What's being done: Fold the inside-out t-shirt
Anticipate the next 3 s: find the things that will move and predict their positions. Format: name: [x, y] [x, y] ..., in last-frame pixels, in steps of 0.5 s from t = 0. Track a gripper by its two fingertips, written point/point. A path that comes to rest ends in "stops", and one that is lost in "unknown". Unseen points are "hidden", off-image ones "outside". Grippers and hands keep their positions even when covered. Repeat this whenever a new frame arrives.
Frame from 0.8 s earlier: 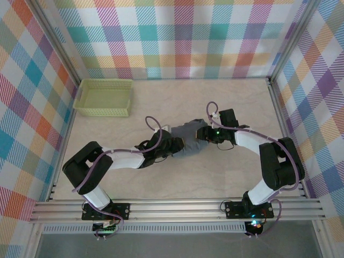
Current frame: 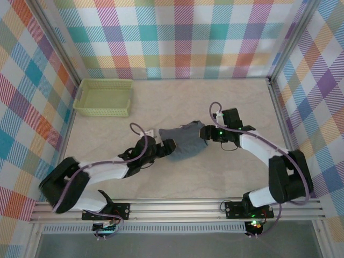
folded gray-blue t-shirt: [185, 140] [184, 140] [194, 127] [230, 105] [233, 105] stops
robot's left gripper: [161, 147]/[173, 143] [133, 142]/[148, 136] [124, 145]/[140, 138] [116, 147]/[133, 140] [103, 140]/[123, 135] [110, 132]/[129, 132] [110, 129]/[128, 128]
robot's right gripper: [201, 134]/[210, 135] [183, 139]/[195, 136] [188, 130]/[200, 128] [226, 106]/[238, 106] [229, 112]/[244, 112] [225, 128]/[242, 127] [225, 125]/[242, 124]

